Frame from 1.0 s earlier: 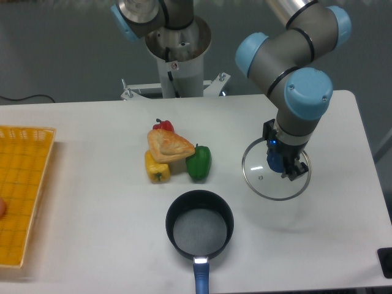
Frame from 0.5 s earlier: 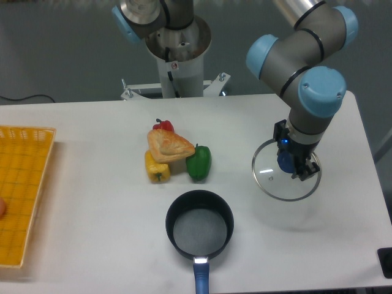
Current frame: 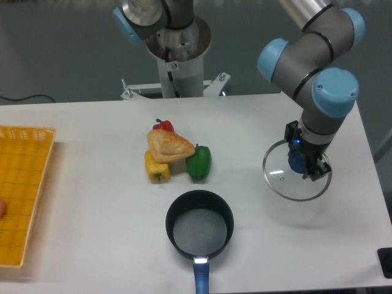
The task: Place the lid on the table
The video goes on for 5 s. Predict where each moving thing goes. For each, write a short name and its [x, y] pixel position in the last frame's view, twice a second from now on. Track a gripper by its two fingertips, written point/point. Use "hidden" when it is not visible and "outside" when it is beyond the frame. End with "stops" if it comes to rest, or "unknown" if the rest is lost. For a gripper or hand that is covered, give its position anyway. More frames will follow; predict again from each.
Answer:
glass lid with blue knob: [297, 170] [301, 176] [300, 181] [298, 184] [297, 186] [297, 187] [297, 187] [295, 189] stops
gripper: [306, 174]/[294, 156] [309, 180]/[297, 163] [308, 185]/[296, 168] [305, 188]/[293, 171] [305, 191]/[294, 174] [305, 192]/[294, 175] [305, 193]/[293, 175] stops

